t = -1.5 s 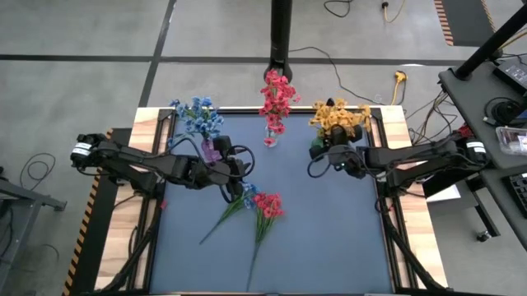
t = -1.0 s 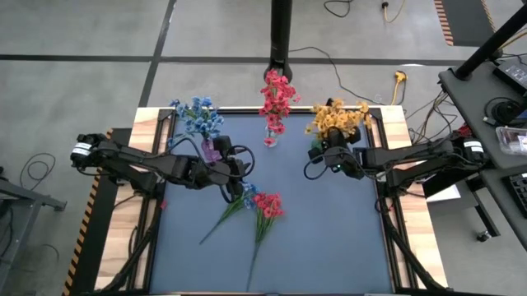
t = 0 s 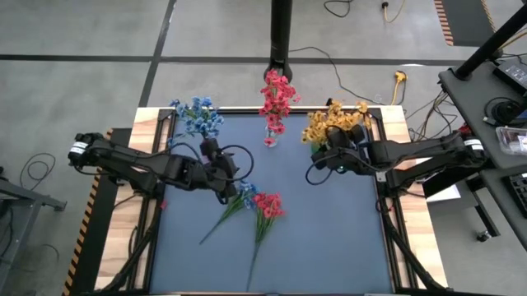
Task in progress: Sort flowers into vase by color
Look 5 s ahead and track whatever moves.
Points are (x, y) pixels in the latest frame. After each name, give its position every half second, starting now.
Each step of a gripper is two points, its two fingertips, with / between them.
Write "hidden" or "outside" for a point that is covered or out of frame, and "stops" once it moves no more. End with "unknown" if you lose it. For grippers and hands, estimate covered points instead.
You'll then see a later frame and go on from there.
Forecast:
blue flower stem: (234, 206) (234, 206) (234, 206) (234, 206) (235, 205) (235, 204) (238, 204) (250, 209) (221, 150) (201, 123) (209, 118)
robot's left gripper: (234, 155)/(238, 166) (229, 181)/(233, 192) (215, 207)/(220, 217) (214, 215)/(218, 226) (222, 217)/(224, 224) (221, 218)/(222, 218) (220, 213)/(220, 213) (245, 219)/(245, 219) (223, 159)/(223, 159) (212, 131)/(212, 131) (216, 132)/(216, 132)
robot's right gripper: (317, 139)/(328, 132) (321, 141)/(332, 132) (326, 155)/(336, 145) (327, 171)/(334, 159) (329, 184)/(335, 172) (332, 191)/(338, 179) (331, 195)/(336, 182) (309, 214)/(310, 199) (307, 210)/(309, 195) (302, 195)/(306, 180) (298, 179)/(303, 165)

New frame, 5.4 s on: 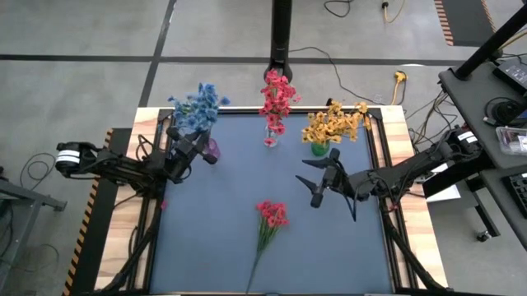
blue flower stem: (203, 113) (204, 112) (207, 110) (211, 109) (216, 110) (217, 110) (217, 110) (215, 111) (212, 113) (210, 115) (208, 118)

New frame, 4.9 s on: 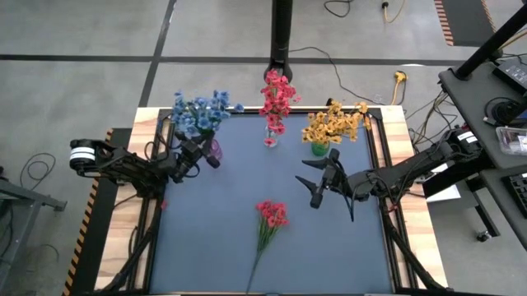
blue flower stem: (208, 117) (207, 123) (207, 125) (207, 125) (207, 125) (207, 126) (207, 126) (207, 127) (207, 129) (207, 132) (207, 136)
robot's left gripper: (213, 131)/(215, 132) (213, 133)/(218, 137) (214, 133)/(219, 138) (214, 133)/(219, 138) (214, 133)/(219, 138) (214, 133)/(219, 138) (214, 134)/(219, 139) (213, 133)/(221, 140) (214, 134)/(221, 141) (215, 139)/(222, 146) (213, 139)/(221, 146)

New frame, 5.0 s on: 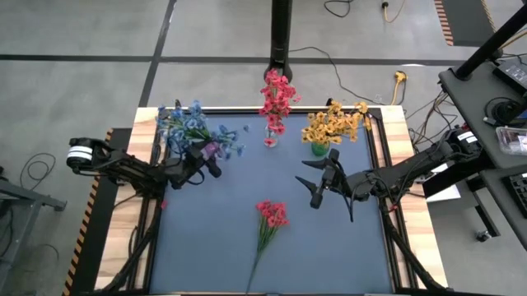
robot's left gripper: (213, 139)/(221, 146) (212, 139)/(220, 146) (209, 141)/(219, 149) (212, 152)/(222, 161) (213, 143)/(224, 151) (212, 144)/(223, 151) (212, 144)/(224, 152) (213, 144)/(224, 153) (213, 143)/(224, 151) (216, 135)/(226, 142) (215, 136)/(216, 136)

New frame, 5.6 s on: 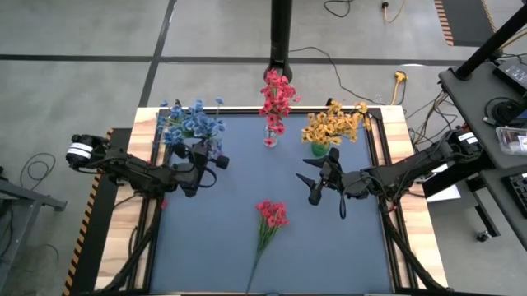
robot's left gripper: (210, 134)/(210, 134) (209, 134)/(209, 134) (208, 135)/(209, 136) (206, 137)/(213, 139) (205, 143)/(217, 148) (213, 167)/(222, 175) (229, 190)/(237, 202) (248, 229)/(253, 241) (257, 240)/(264, 251) (258, 248)/(265, 258) (253, 246)/(255, 248)
robot's right gripper: (296, 173)/(302, 161) (297, 174)/(303, 162) (297, 174)/(303, 162) (297, 174)/(303, 162) (297, 174)/(303, 162) (301, 204)/(300, 190) (330, 222)/(333, 211) (340, 235)/(342, 224) (342, 237)/(342, 224) (345, 240)/(344, 226) (347, 241)/(344, 227)

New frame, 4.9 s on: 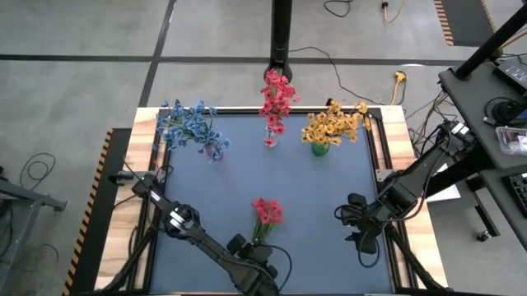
red flower stem: (263, 229) (275, 219) (280, 206) (266, 186) (283, 197) (287, 193) (285, 193) (277, 192) (264, 164) (264, 117) (268, 99)
robot's left gripper: (253, 246)/(257, 250) (263, 244)/(263, 244) (262, 218)/(262, 218) (240, 193)/(240, 193) (258, 206)/(258, 206) (265, 200)/(265, 200) (264, 200)/(264, 200) (258, 192)/(259, 199) (238, 170)/(242, 182) (230, 161)/(235, 172) (224, 156)/(229, 167)
robot's right gripper: (347, 241)/(344, 227) (337, 231)/(334, 216) (319, 217)/(316, 202) (312, 215)/(309, 200) (302, 209)/(300, 194) (282, 209)/(282, 193) (261, 201)/(265, 187) (259, 194)/(259, 193) (261, 157)/(261, 156) (256, 119)/(256, 118) (261, 104)/(261, 104)

